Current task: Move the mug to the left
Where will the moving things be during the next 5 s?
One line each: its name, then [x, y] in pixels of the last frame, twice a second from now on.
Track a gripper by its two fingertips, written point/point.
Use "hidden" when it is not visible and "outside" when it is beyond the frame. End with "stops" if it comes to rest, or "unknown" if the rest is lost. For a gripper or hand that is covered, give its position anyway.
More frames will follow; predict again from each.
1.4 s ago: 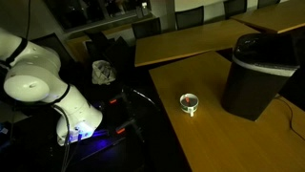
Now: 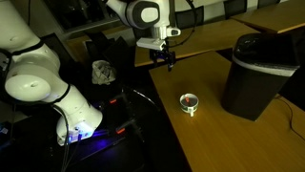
white patterned mug: [189, 104] [189, 104] [189, 104] [189, 104] [189, 104] [189, 104] [189, 105] [189, 106] [187, 104] [184, 97] [186, 95]
gripper: [170, 71]/[157, 67] [171, 76]/[158, 72] [174, 81]/[161, 78] [179, 95]/[166, 92] [184, 102]/[171, 99] [185, 104]/[173, 102] [183, 105]/[175, 104] [181, 105]/[180, 105] [181, 103]/[179, 103] [176, 96]/[174, 96] [181, 90]/[180, 90]

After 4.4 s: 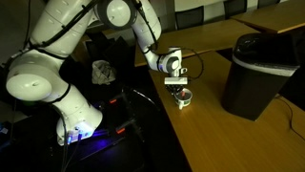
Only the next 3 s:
white patterned mug: [183, 98] [185, 95] [187, 93] [183, 90] [181, 89] [179, 88] [178, 88]
gripper: [176, 97]/[175, 97] [179, 90]/[178, 90] [181, 92]/[180, 92] [177, 90]/[176, 90] [174, 88]/[172, 89] [172, 83]/[165, 84] [174, 72]/[163, 75]

